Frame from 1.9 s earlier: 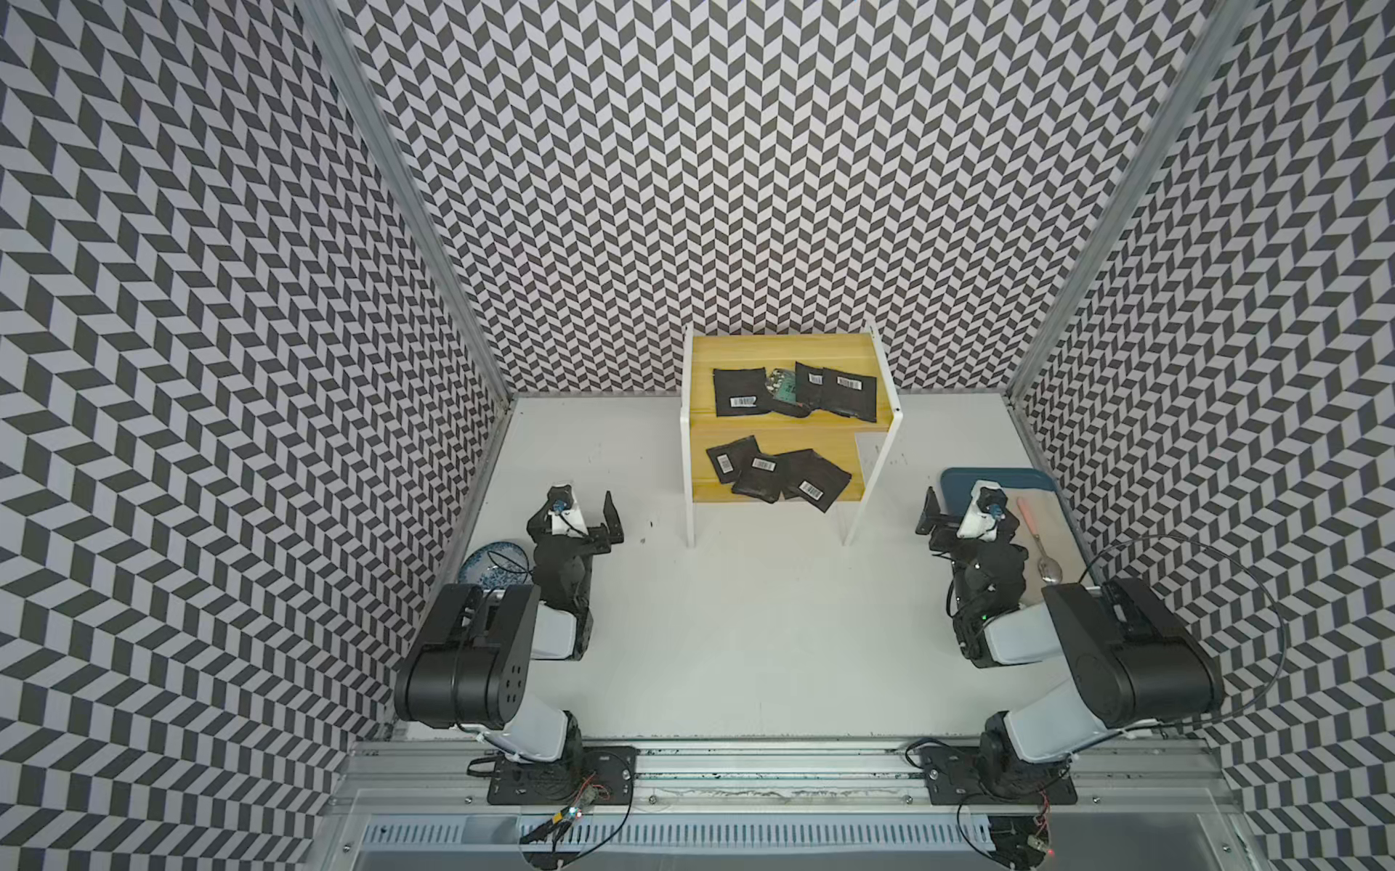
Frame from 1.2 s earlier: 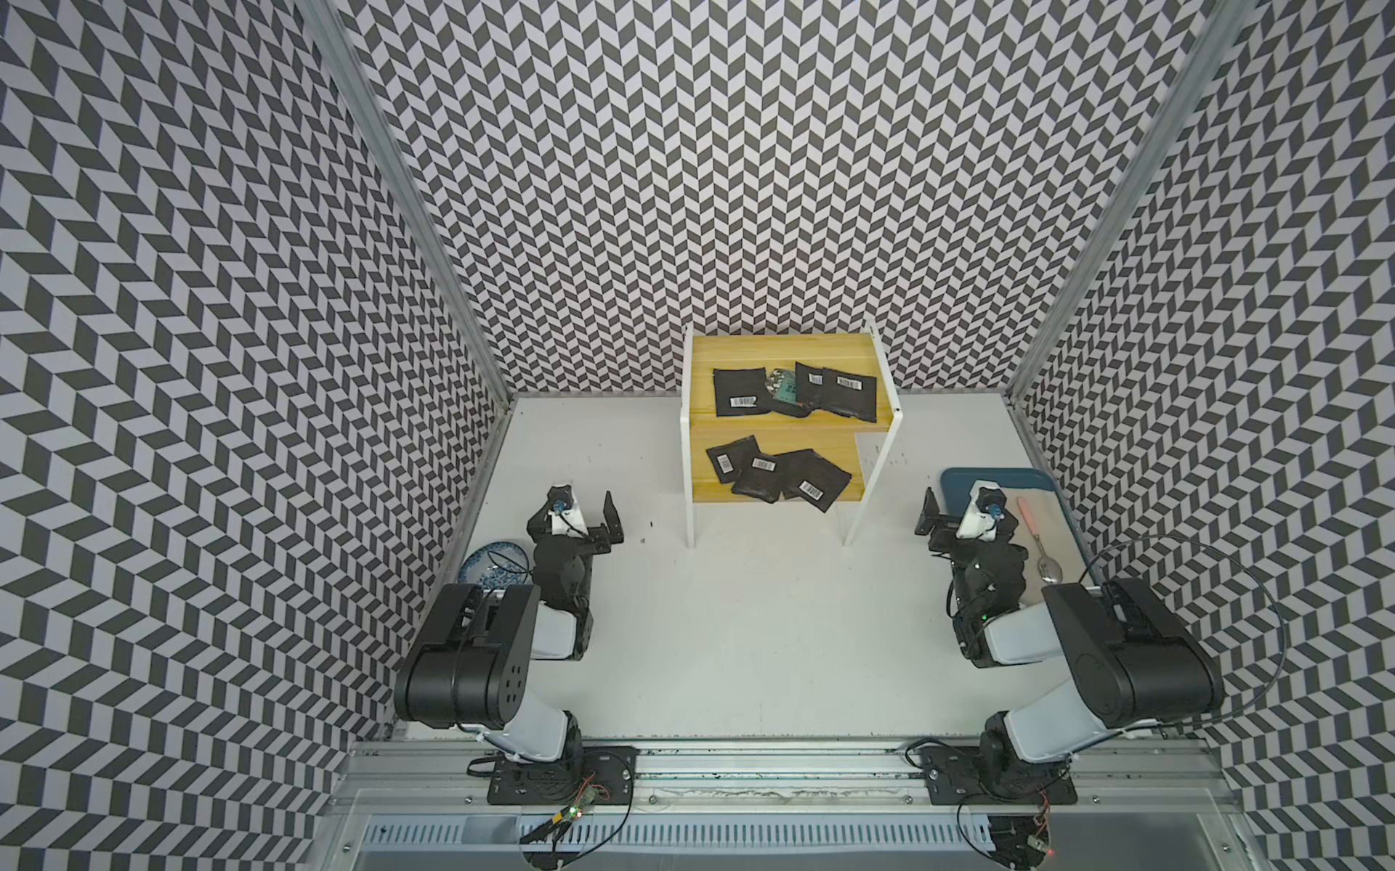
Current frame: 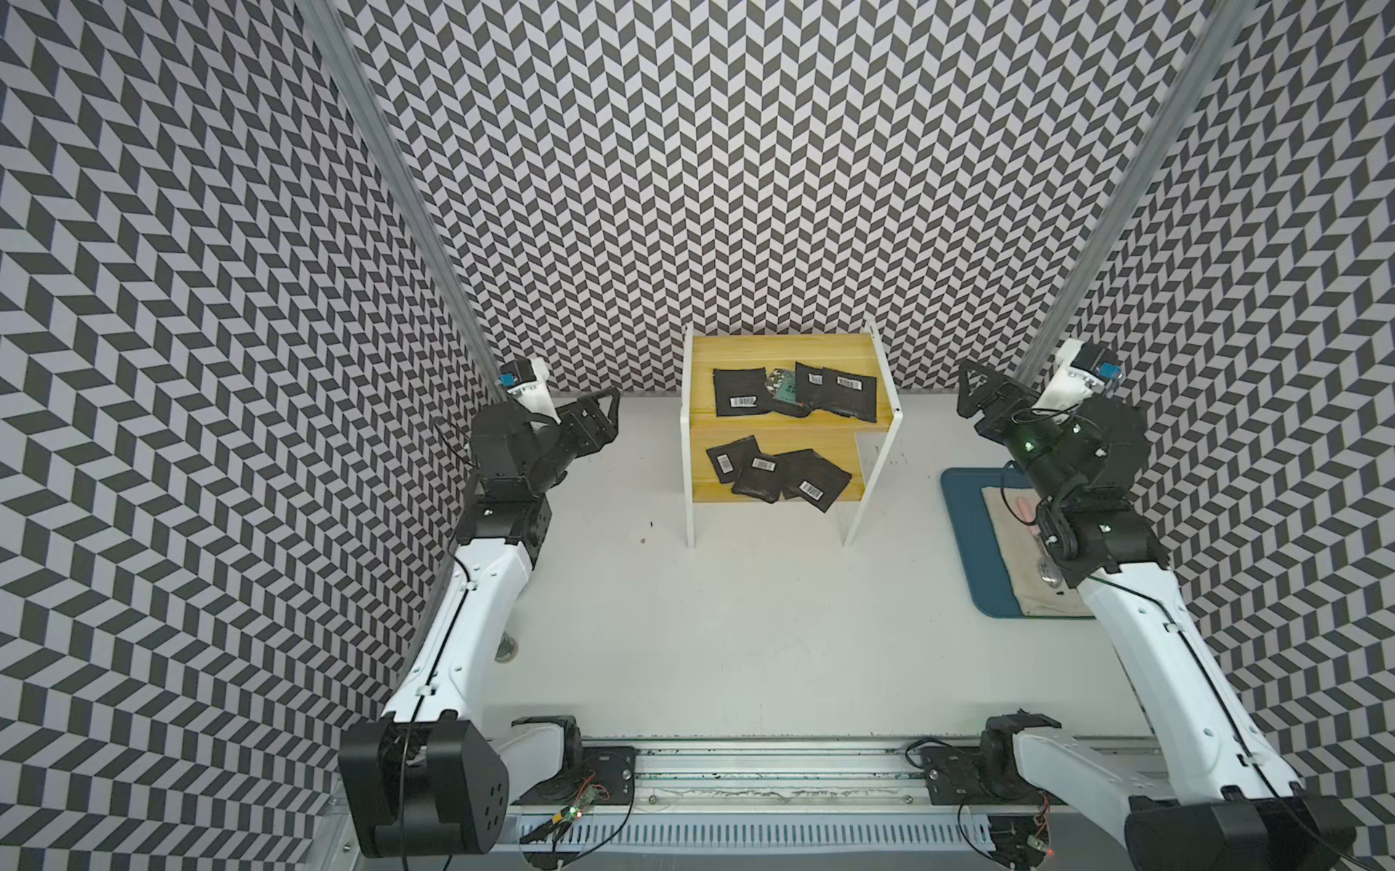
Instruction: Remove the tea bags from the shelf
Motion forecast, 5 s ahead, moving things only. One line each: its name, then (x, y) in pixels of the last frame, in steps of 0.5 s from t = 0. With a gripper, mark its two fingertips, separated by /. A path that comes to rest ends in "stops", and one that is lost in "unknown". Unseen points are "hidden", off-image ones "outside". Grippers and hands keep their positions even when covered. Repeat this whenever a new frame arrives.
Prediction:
robot's left gripper: (582, 404)/(617, 392) (641, 390)/(670, 390) (666, 409)/(694, 407) (671, 418)/(698, 417) stops
robot's right gripper: (963, 363)/(1003, 383) (864, 365)/(903, 366) (792, 378)/(837, 370) (779, 396)/(820, 385) (786, 397)/(814, 389) (796, 389)/(802, 388) (784, 378)/(786, 377) (769, 371)/(771, 371) (801, 383)/(803, 382) (839, 522)/(841, 521) (847, 569)/(849, 568)

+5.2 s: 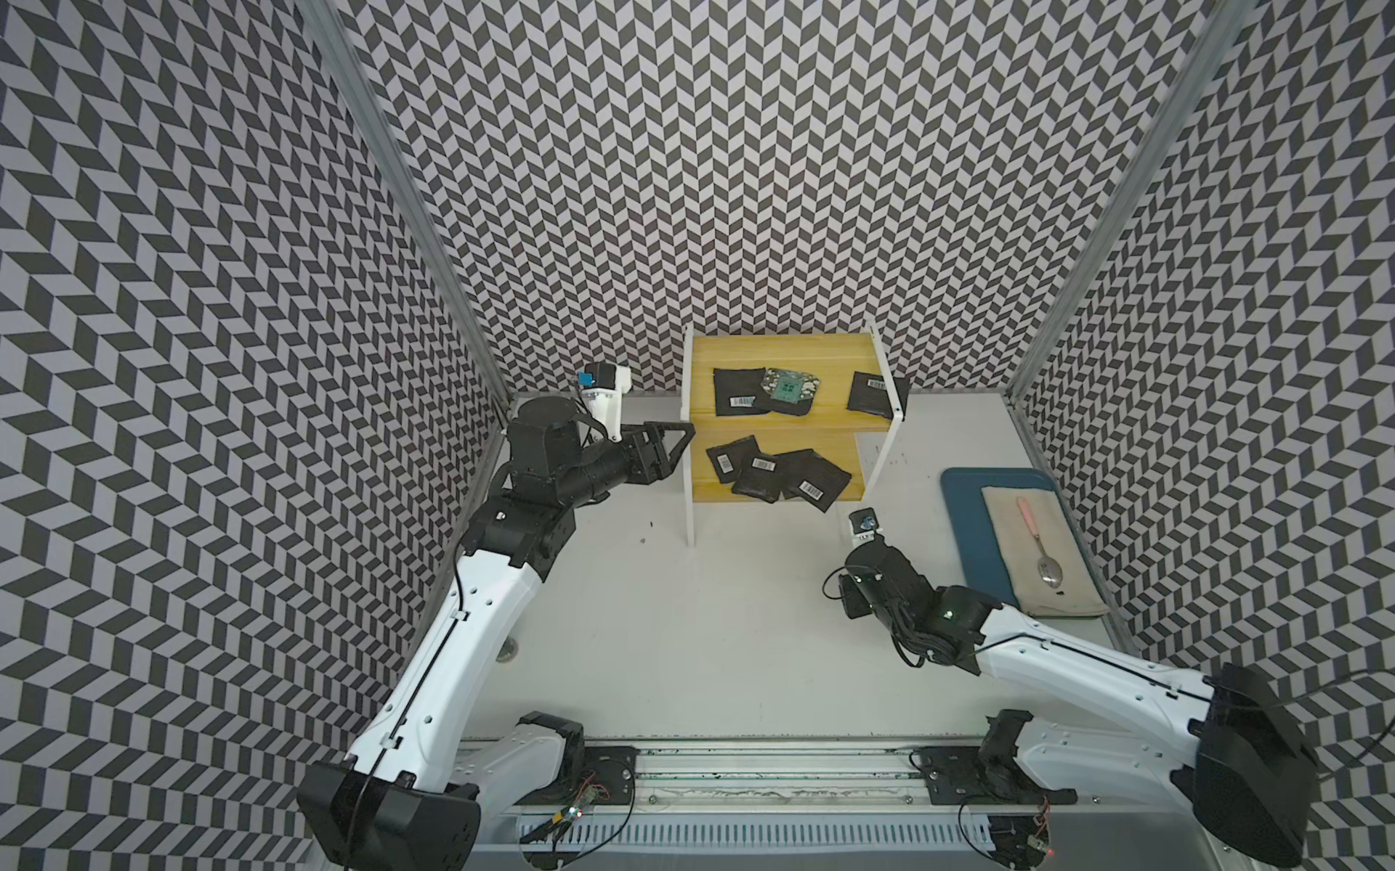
black tea bag: (876, 396) (876, 396) (876, 396) (876, 396) (876, 396) (876, 396) (876, 396) (876, 396) (879, 395) (899, 392) (930, 407)
robot's right gripper: (853, 564)/(855, 564) (859, 572)/(861, 572) (843, 564)/(855, 567) (835, 551)/(854, 556) (851, 514)/(883, 517) (911, 414)/(940, 424) (925, 388)/(935, 405) (913, 378)/(916, 396) (892, 389)/(893, 402) (898, 390)/(898, 391) (954, 384)/(954, 385)

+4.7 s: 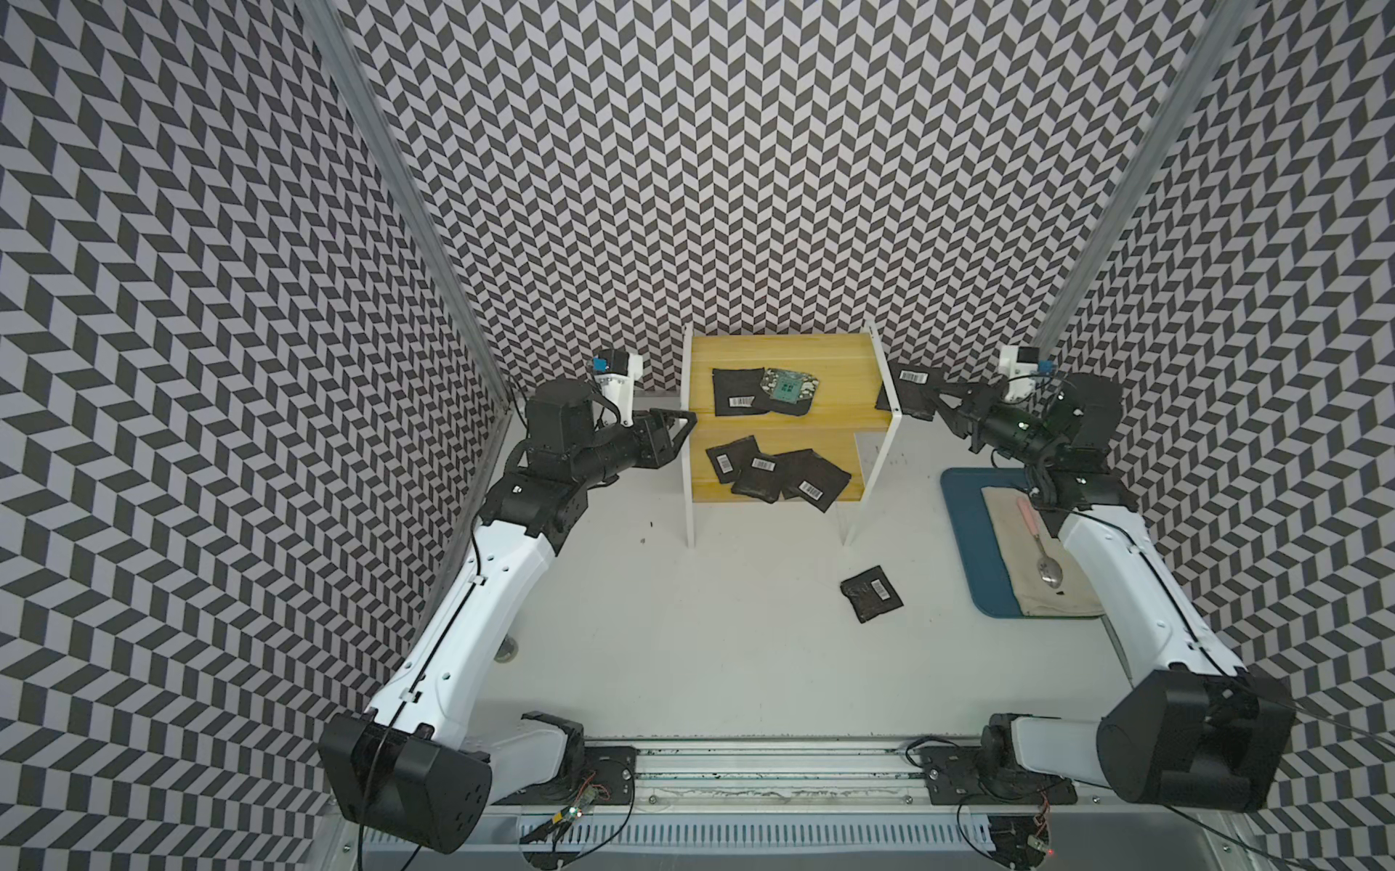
black tea bag: (911, 390) (942, 419) (901, 506) (849, 590) (824, 597) (814, 600) stops
robot's right gripper: (924, 386)/(925, 387) (964, 403)/(964, 404) (937, 490)/(938, 491) (852, 592)/(853, 593) (832, 590)/(832, 590) (821, 593)/(822, 594) (821, 594)/(829, 599) (829, 582)/(838, 587) (835, 550)/(854, 555) (827, 506)/(855, 510) (816, 457)/(839, 475)

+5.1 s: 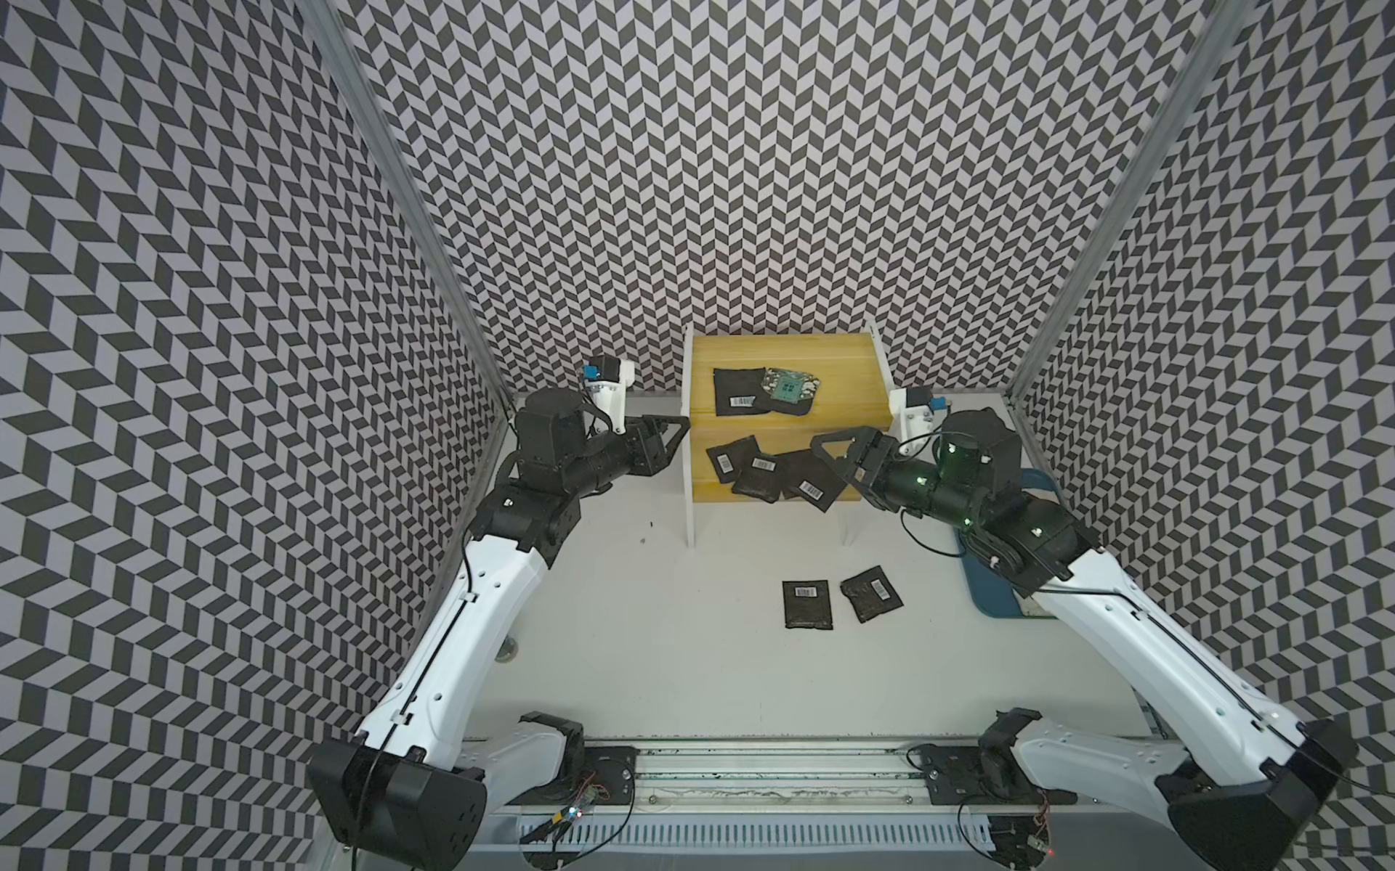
robot's right gripper: (812, 442)/(833, 463) (797, 416)/(815, 449) (793, 396)/(809, 434) (796, 404)/(808, 434) (800, 402)/(811, 435) (804, 402)/(816, 442) (800, 410)/(811, 451) (810, 415)/(818, 455) (813, 417)/(822, 457) (831, 375)/(848, 408) (799, 361)/(840, 375)

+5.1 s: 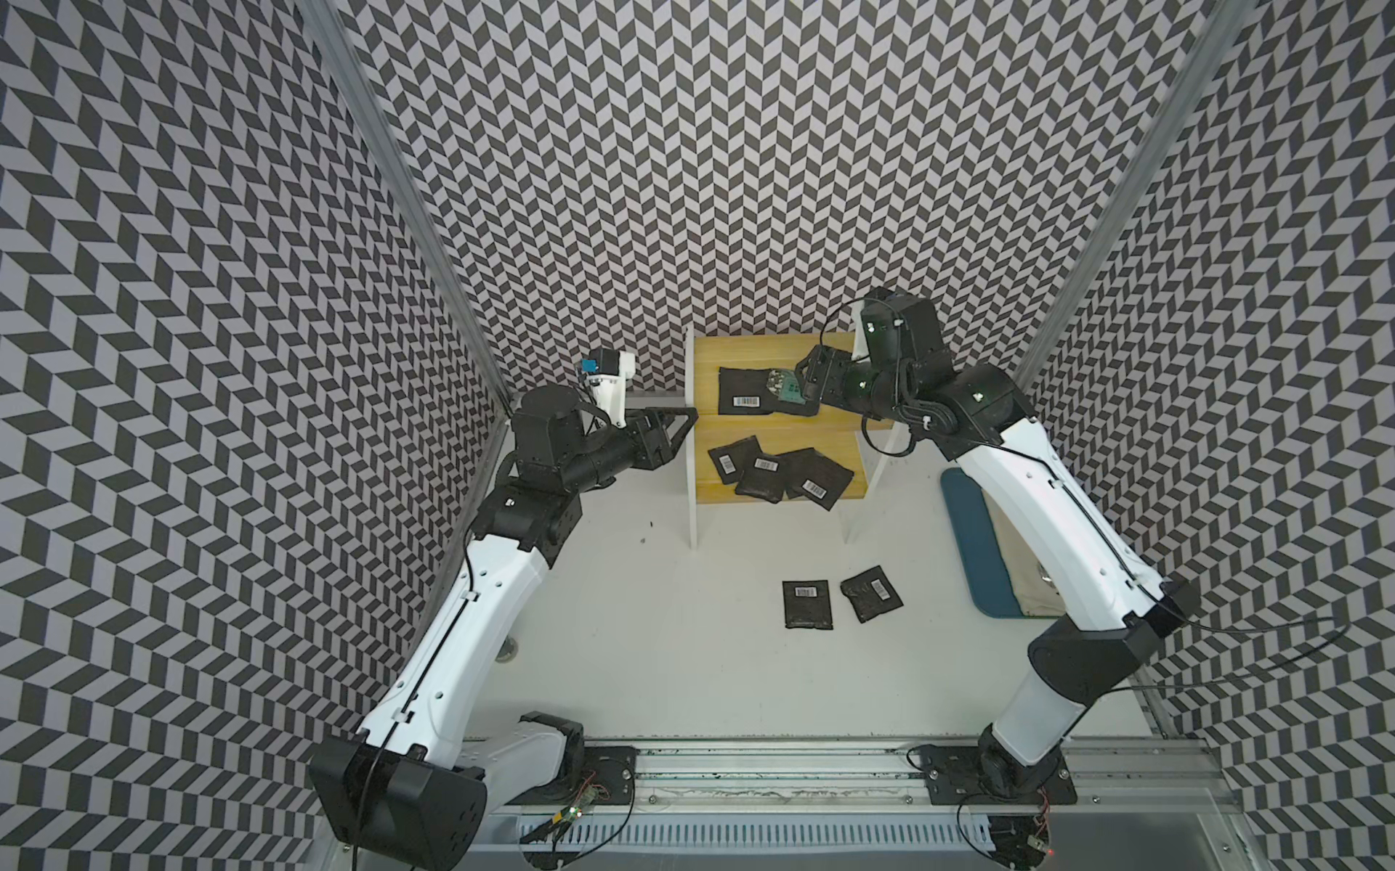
green patterned tea bag: (793, 392) (793, 392) (795, 392) (799, 393) (797, 427) (788, 508) (780, 589) (752, 617) (726, 636) (726, 636) hidden
robot's left gripper: (675, 414)/(696, 414) (675, 414)/(696, 414) (674, 415)/(696, 415) (673, 416)/(695, 416) (673, 416)/(695, 416) (667, 417)/(690, 417) (651, 445)/(675, 445) (650, 455)/(674, 454) (651, 460)/(675, 459) (647, 473)/(671, 471) (643, 475)/(668, 473)
robot's right gripper: (800, 367)/(842, 379) (792, 384)/(835, 389) (792, 396)/(829, 395) (802, 397)/(812, 397) (812, 394)/(820, 395) (839, 456)/(847, 454) (794, 590)/(802, 586) (765, 601)/(774, 598) (755, 603)/(773, 598) (705, 655)/(722, 636) (682, 670)/(696, 652)

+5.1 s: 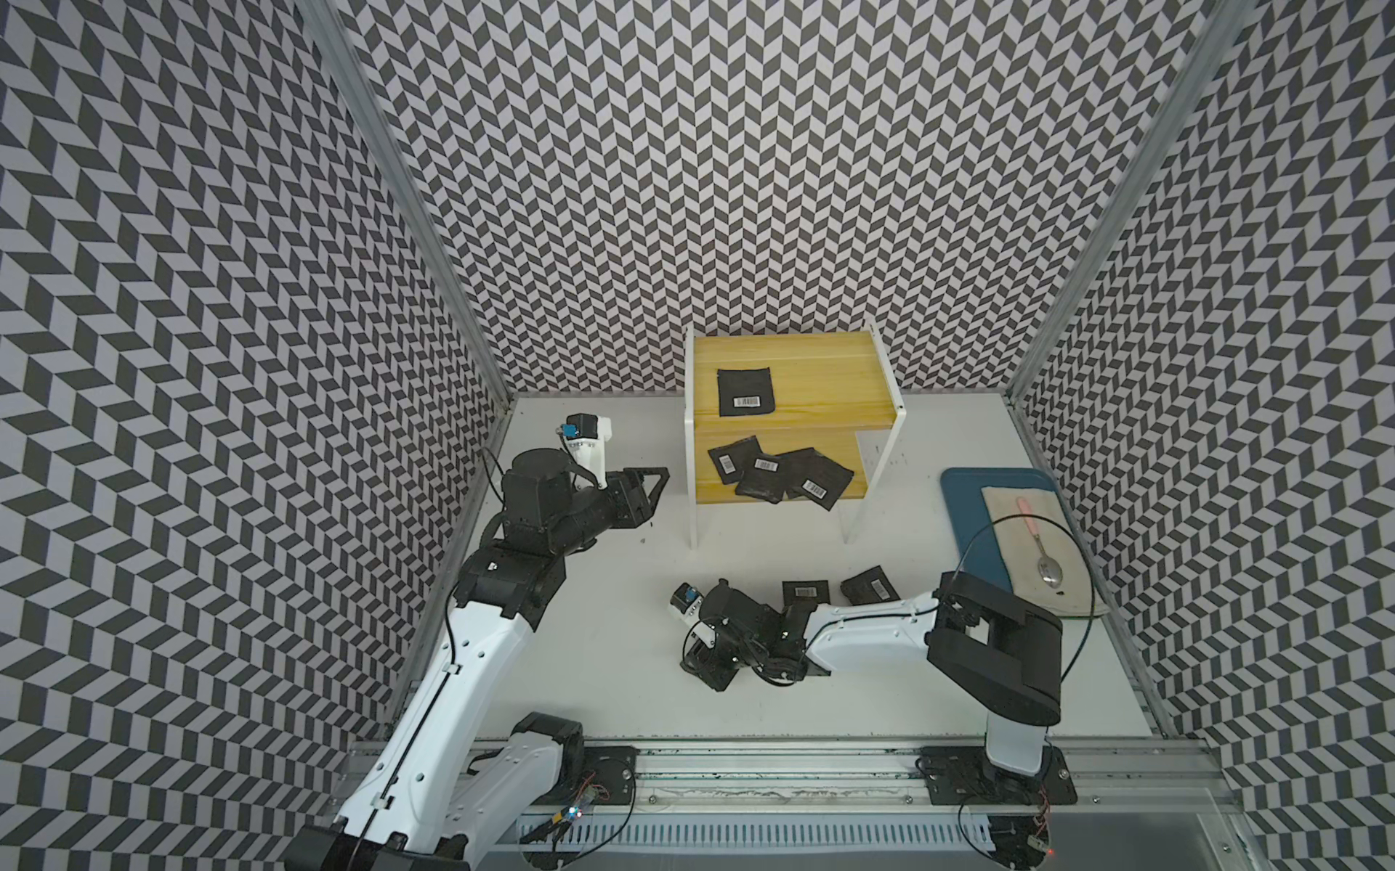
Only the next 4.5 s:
robot's left gripper: (643, 475)/(667, 473) (643, 476)/(668, 474) (644, 476)/(668, 474) (645, 477)/(669, 474) (646, 477)/(669, 475) (645, 449)/(669, 446) (659, 403)/(685, 400) (675, 404)/(694, 402) stops
robot's right gripper: (683, 664)/(697, 646) (710, 619)/(727, 606) (709, 659)/(724, 641) (729, 671)/(744, 652) (746, 652)/(761, 635) (730, 582)/(758, 555) (771, 390)/(813, 383) (755, 377)/(796, 376) (746, 386)/(785, 383) (738, 392)/(769, 387)

